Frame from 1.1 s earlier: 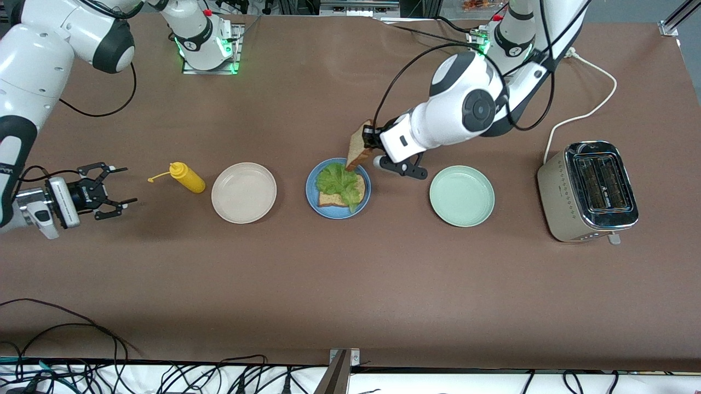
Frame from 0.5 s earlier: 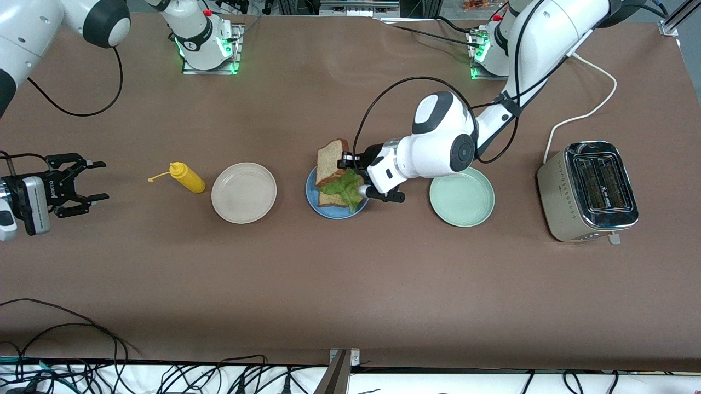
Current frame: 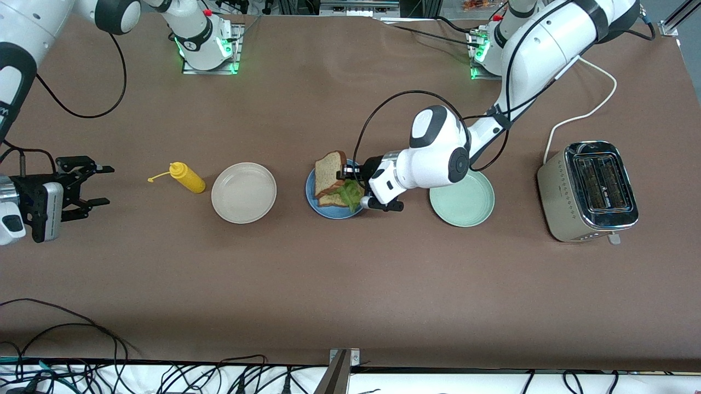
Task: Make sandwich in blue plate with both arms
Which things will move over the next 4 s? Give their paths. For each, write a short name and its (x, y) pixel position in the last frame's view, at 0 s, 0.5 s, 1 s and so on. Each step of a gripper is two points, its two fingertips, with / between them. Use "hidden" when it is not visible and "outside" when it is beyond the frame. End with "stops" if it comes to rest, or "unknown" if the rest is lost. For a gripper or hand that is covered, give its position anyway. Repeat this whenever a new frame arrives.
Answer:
robot's left gripper: (337, 175)/(339, 175) (337, 179)/(343, 180) (340, 187)/(363, 191) (365, 188)/(387, 192) (417, 188)/(451, 193) (478, 179)/(519, 181) (543, 149)/(586, 151) (586, 105)/(632, 108) (589, 115)/(636, 119)
robot's right gripper: (107, 199)/(112, 169) (88, 194)/(111, 168) (94, 164)/(129, 153) (92, 146)/(128, 144) (78, 134)/(118, 132) (68, 131)/(110, 130) (55, 126)/(100, 125) (39, 125)/(84, 125) (25, 121)/(71, 123)

